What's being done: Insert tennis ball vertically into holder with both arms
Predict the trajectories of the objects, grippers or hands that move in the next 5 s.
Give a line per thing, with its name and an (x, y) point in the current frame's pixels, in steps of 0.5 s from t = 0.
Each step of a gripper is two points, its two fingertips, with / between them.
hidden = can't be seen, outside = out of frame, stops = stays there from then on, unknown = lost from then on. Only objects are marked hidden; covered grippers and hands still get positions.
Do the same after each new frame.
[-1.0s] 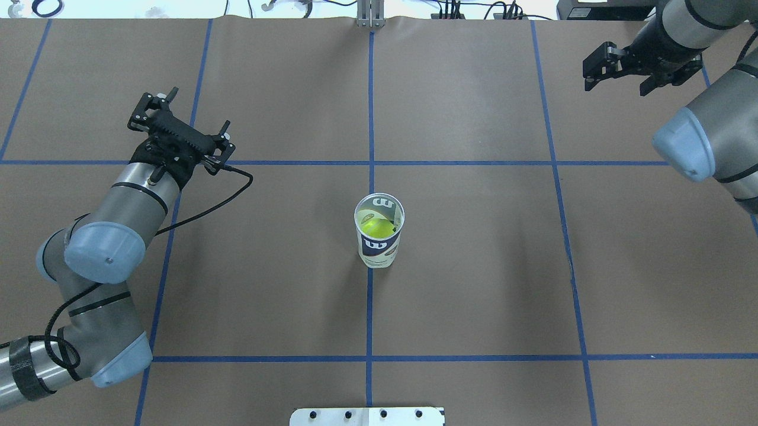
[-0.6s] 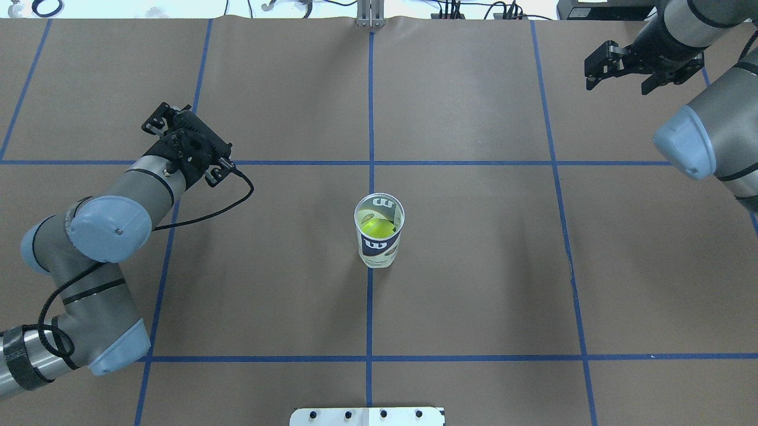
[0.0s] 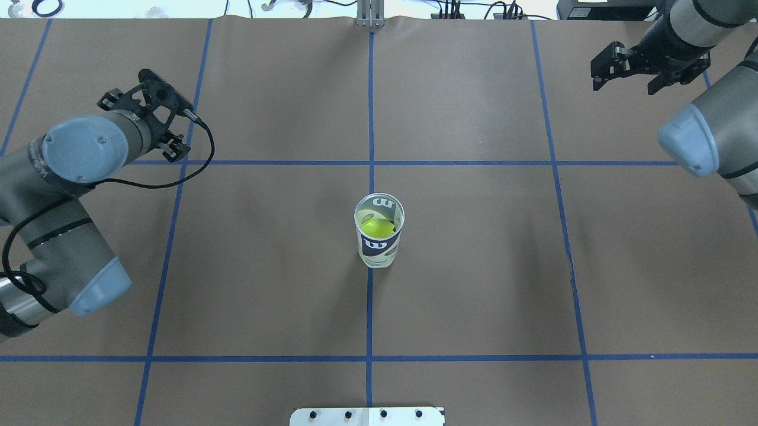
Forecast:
robot's left gripper: (136, 111)/(175, 141) (81, 107)/(127, 119) outside/(20, 111) outside outside outside outside outside outside outside outside
robot's right gripper: (596, 88)/(647, 90) (623, 95)/(673, 95) (673, 99)/(722, 96) (721, 107)/outside (745, 116)/outside (749, 121)/outside (750, 130)/outside (756, 138)/outside outside outside outside

